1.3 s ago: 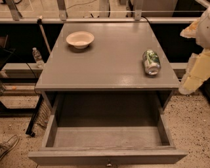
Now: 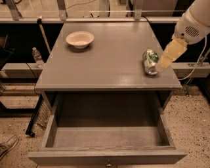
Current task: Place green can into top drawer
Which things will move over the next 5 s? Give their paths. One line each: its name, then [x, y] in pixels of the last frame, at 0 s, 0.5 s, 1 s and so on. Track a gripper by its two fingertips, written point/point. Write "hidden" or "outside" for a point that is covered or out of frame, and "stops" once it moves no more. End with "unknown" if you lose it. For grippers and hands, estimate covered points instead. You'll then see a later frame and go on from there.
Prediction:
green can: [151, 62] [151, 62] [151, 62] [151, 62] [151, 62] [147, 61] [143, 59] [139, 57] [138, 57] [135, 66] [130, 82]
robot gripper with yellow fingers: [158, 69]/[173, 38] [149, 68]/[165, 43] [143, 70]/[161, 49] [141, 71]/[160, 54] [140, 72]/[159, 61] [140, 70]/[153, 60] [140, 69]/[150, 59] [139, 69]/[147, 57] [139, 70]/[146, 57] [139, 81]/[144, 67] [136, 99]/[141, 83]

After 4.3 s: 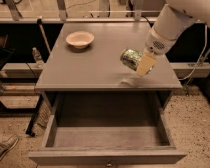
green can: [136, 61] [132, 77] [124, 100] [124, 102] [123, 105] [124, 109] [124, 112] [123, 114] [122, 116] [121, 118] [121, 119]
robot gripper with yellow fingers: [139, 75]/[145, 62] [137, 93]/[142, 77] [131, 117]/[135, 100] [130, 119]/[135, 102] [129, 121]/[134, 105] [129, 124]/[134, 109] [128, 126]/[133, 113] [126, 128]/[132, 115] [124, 130]/[132, 118] [123, 133]/[131, 120] [122, 133]/[130, 120]

